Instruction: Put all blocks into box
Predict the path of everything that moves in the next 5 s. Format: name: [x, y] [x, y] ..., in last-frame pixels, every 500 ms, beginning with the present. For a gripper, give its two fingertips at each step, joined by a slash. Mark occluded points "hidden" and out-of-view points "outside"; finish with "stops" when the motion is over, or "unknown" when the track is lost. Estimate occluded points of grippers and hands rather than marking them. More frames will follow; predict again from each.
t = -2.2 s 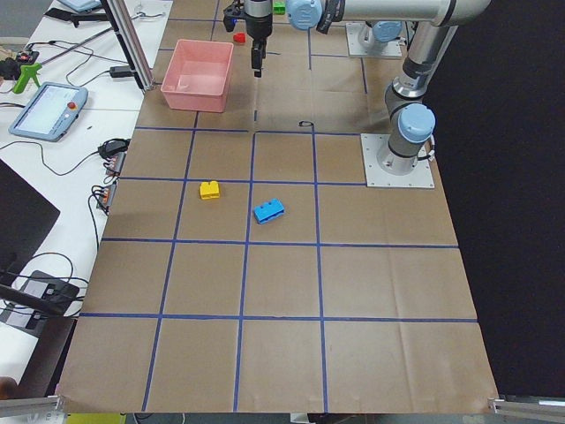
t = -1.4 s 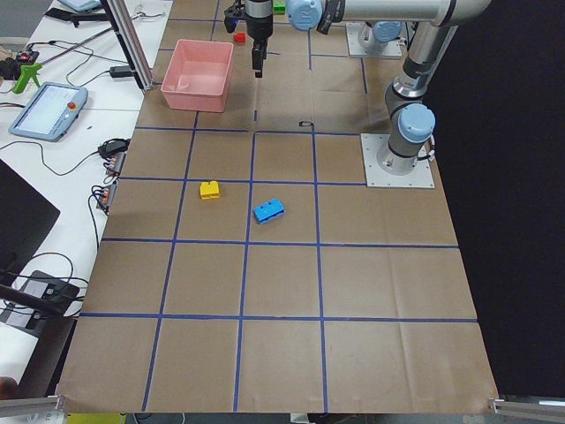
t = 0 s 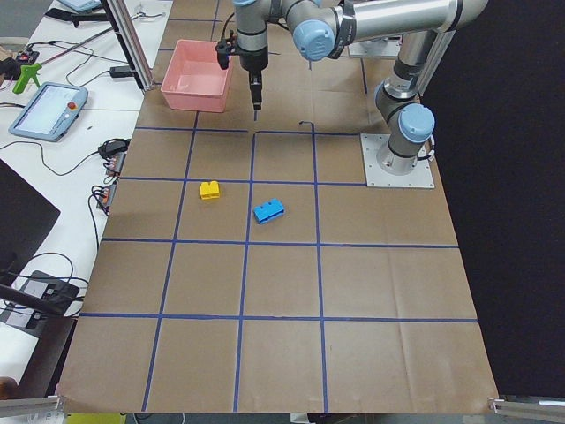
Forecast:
blue block: [268, 211] [268, 211] [268, 211] [268, 211] [268, 211] [268, 211] [268, 211] [268, 211] [269, 212] [265, 208] [254, 196]
robot's left gripper: [258, 113]/[257, 93] [276, 167]/[269, 144] [280, 188]/[271, 165] [271, 210]/[262, 188] [265, 219]/[256, 198] [263, 222]/[253, 202] [266, 222]/[257, 202] [268, 223]/[260, 204] [269, 221]/[262, 206] [266, 220]/[260, 206] [251, 206]/[246, 191]
robot's right gripper: outside outside outside outside outside [283, 2]/outside [281, 6]/outside [279, 10]/[278, 1] [279, 10]/[278, 2] stops

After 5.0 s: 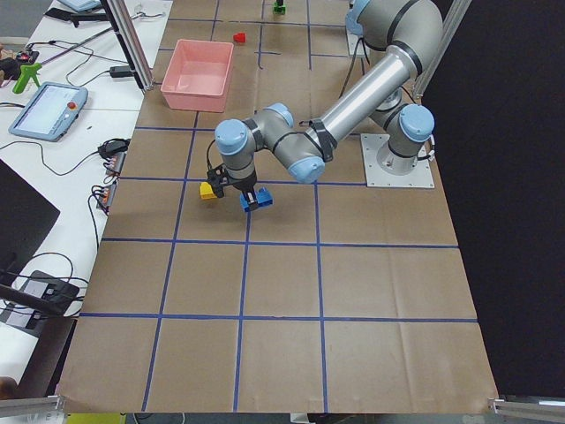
blue block: [256, 200] [232, 146] [207, 92] [205, 79] [205, 68] [202, 76] [199, 86] hidden hidden hidden [199, 87]
green block: [279, 8] hidden hidden hidden hidden hidden hidden hidden hidden [200, 64] [200, 64]
robot's left gripper: [253, 208]/[248, 194] [222, 160]/[220, 145] [201, 99]/[202, 86] [193, 70]/[194, 59] [201, 73]/[202, 62] [196, 70]/[198, 54] [184, 74]/[184, 56] [178, 100]/[175, 81] [186, 155]/[184, 133] [203, 181]/[203, 160] [201, 196]/[201, 175]
robot's right gripper: [280, 13]/[279, 5] [278, 7]/[277, 1] outside outside outside [221, 6]/[221, 0] [206, 24]/[207, 19] [196, 49]/[198, 44] [190, 52]/[194, 46] [196, 39]/[199, 31] [219, 17]/[220, 7]

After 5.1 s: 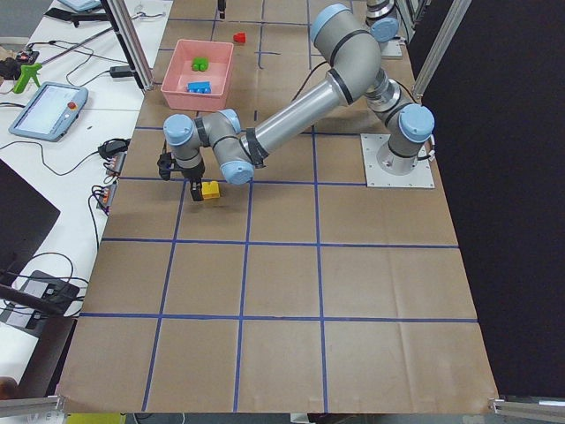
yellow block: [209, 190] [209, 190] [209, 190] [207, 188] [205, 187] [201, 165] [197, 125] [192, 85] [200, 83] [209, 90] [212, 92]
red block: [239, 37] [239, 37] [239, 37] [239, 37] [239, 37] hidden hidden hidden hidden [200, 72] [199, 72]
robot's left gripper: [201, 199]/[200, 178] [202, 201]/[200, 180] [210, 201]/[208, 180] [212, 199]/[210, 184] [210, 198]/[209, 184] [197, 178]/[197, 165] [182, 113]/[183, 101] [191, 84]/[191, 72] [197, 82]/[197, 71] [195, 79]/[193, 64] [192, 79]/[189, 60]
robot's right gripper: [223, 20]/[224, 10] [235, 39]/[236, 29] [240, 42]/[240, 31] [241, 43]/[241, 31] [241, 42]/[241, 36] [238, 37]/[237, 33] [218, 16]/[218, 12] [198, 33]/[199, 30] [191, 45]/[194, 42] [194, 37]/[198, 32] [208, 19]/[209, 10]

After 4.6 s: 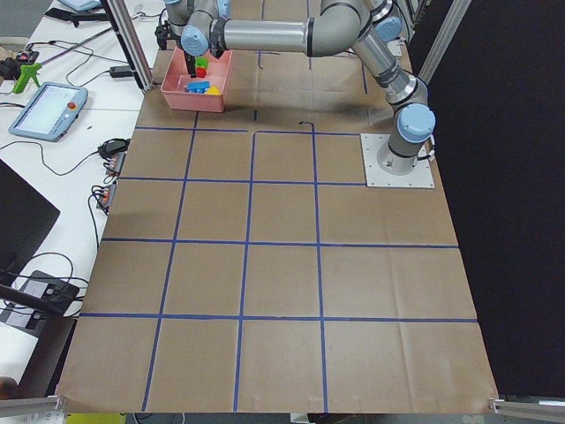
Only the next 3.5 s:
robot's left gripper: [194, 78]/[192, 61] [192, 81]/[189, 63] [215, 89]/[213, 69] [247, 81]/[245, 61] [263, 81]/[261, 63] stops
robot's right gripper: [197, 34]/[200, 28] [211, 11]/[211, 2] outside outside outside stops

